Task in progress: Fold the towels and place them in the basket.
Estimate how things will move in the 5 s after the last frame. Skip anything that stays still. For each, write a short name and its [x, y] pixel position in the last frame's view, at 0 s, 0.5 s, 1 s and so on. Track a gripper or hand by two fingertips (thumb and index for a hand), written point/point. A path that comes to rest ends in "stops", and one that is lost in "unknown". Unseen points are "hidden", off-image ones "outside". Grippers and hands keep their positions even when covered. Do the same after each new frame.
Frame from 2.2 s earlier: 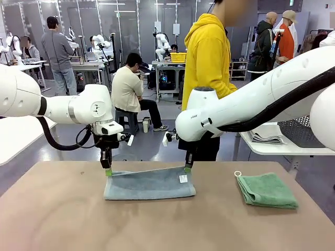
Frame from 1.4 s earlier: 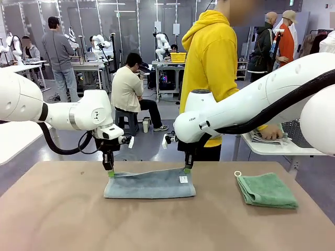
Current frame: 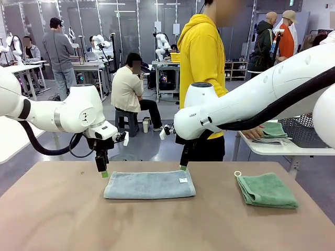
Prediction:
light blue towel: [150, 185] [150, 185] [150, 185] [150, 185] [150, 185] [150, 185] [150, 185] [150, 185] [153, 185] [156, 184] [160, 182]
folded gray towels: [270, 136] [270, 136] [268, 134] [266, 132] [270, 101] [274, 71] hidden hidden hidden hidden hidden
folded green towel: [270, 130] [270, 130] [268, 128] [266, 126] [271, 95] [275, 65] hidden hidden hidden hidden hidden
hand on the left: [263, 127]/[263, 136] [272, 137]/[272, 145] outside outside outside [277, 68]/[278, 73] outside outside outside outside outside
hand on the right: outside [309, 116]/[316, 117] outside outside outside [249, 95]/[251, 98] outside outside outside outside outside
robot's left gripper: [106, 176]/[107, 164] [102, 180]/[98, 170] [80, 188]/[74, 177] [67, 188]/[59, 177] [69, 189]/[61, 179] stops
robot's right gripper: [189, 156]/[183, 169] [197, 161]/[181, 169] [204, 170]/[185, 175] [204, 174]/[185, 179] [204, 174]/[185, 179] [201, 178]/[181, 180] [198, 183]/[183, 183] [194, 181]/[184, 182] [188, 182]/[187, 182] [188, 180]/[187, 180] [198, 167]/[196, 167]

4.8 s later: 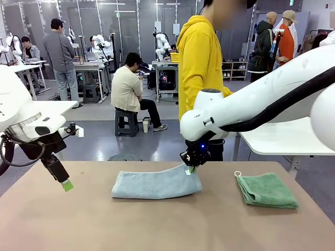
light blue towel: [158, 184] [163, 181] [162, 180] [154, 182] [151, 183] [149, 184] stops
hand on the right: outside outside [209, 143]/[213, 147] [202, 152]/[207, 155] [208, 148]/[213, 150] [202, 143]/[207, 145] [191, 139]/[195, 141] outside outside outside outside
robot's right gripper: [192, 172]/[191, 173] [201, 160]/[200, 160] [173, 151]/[172, 151] [150, 163]/[149, 163] [141, 169]/[134, 168] [145, 170]/[128, 166] [147, 169]/[129, 165] [148, 169]/[128, 165] [148, 169]/[128, 165] [148, 169]/[128, 165] [158, 168]/[138, 161]

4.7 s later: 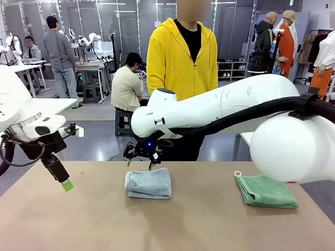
light blue towel: [149, 184] [149, 184] [149, 184] [149, 184] [149, 184] [149, 184] [147, 184] [143, 184] [141, 184] [144, 184] [146, 184]
hand on the left: outside outside outside [171, 136]/[170, 140] [166, 138]/[165, 143] [157, 142]/[156, 147] [154, 144]/[153, 148] [162, 143]/[161, 147] [167, 142]/[166, 146] [170, 141]/[168, 146] [172, 141]/[170, 145]
robot's right gripper: [149, 169]/[129, 164] [168, 169]/[149, 161] [180, 174]/[165, 162] [179, 182]/[165, 169] [174, 185]/[160, 172] [170, 187]/[156, 174] [157, 183]/[156, 182] [156, 184]/[154, 183] [153, 184]/[152, 184] [153, 184]/[152, 184] [154, 176]/[153, 175]

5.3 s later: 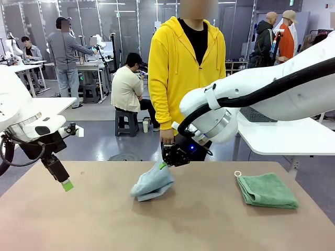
light blue towel: [153, 183] [182, 173] [214, 165] [238, 166] [252, 168] [259, 173] [263, 178] [266, 182] [268, 185] stops
hand on the left: [173, 140]/[172, 145] [174, 139]/[173, 144] [175, 139]/[173, 143] [175, 139]/[173, 143] [175, 139]/[173, 143] [175, 138]/[173, 143] [176, 138]/[174, 142] [178, 137]/[177, 142] [182, 137]/[180, 141] [188, 140]/[186, 144] [192, 149]/[190, 154]
robot's right gripper: [161, 169]/[160, 168] [186, 161]/[184, 160] [222, 148]/[221, 148] [244, 151]/[243, 150] [257, 152]/[256, 152] [264, 160]/[264, 160] [281, 169]/[268, 163] [293, 172]/[272, 166] [296, 168]/[271, 163] stops

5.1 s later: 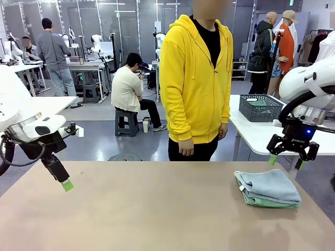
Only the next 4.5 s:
light blue towel: [269, 186] [269, 186] [272, 187] [275, 188] [273, 138] [269, 94] [263, 96] [261, 103] stops
green towel with white loop: [267, 191] [267, 191] [270, 192] [272, 193] [273, 143] [269, 98] [263, 100] [261, 108] stops
hand on the left: [193, 151]/[191, 156] [192, 159]/[190, 164] [221, 168]/[216, 174] [250, 176]/[243, 185] [266, 133]/[261, 140] [271, 96]/[271, 101] [269, 92]/[270, 97] [247, 112]/[246, 118] [229, 132]/[226, 138] [229, 139]/[224, 145]
hand on the right: [219, 136]/[219, 141] [220, 142]/[221, 146] outside outside outside [256, 79]/[261, 82] outside [259, 103]/[266, 102] [243, 103]/[246, 105] outside
robot's left gripper: [69, 189]/[61, 179] [69, 189]/[61, 179] [69, 189]/[61, 179] [69, 188]/[61, 177] [43, 151]/[38, 143] outside outside stops
robot's right gripper: [296, 170]/[272, 164] [296, 170]/[272, 164] [296, 170]/[272, 164] [296, 168]/[273, 163] [315, 141]/[294, 142] outside/[332, 148] outside stops

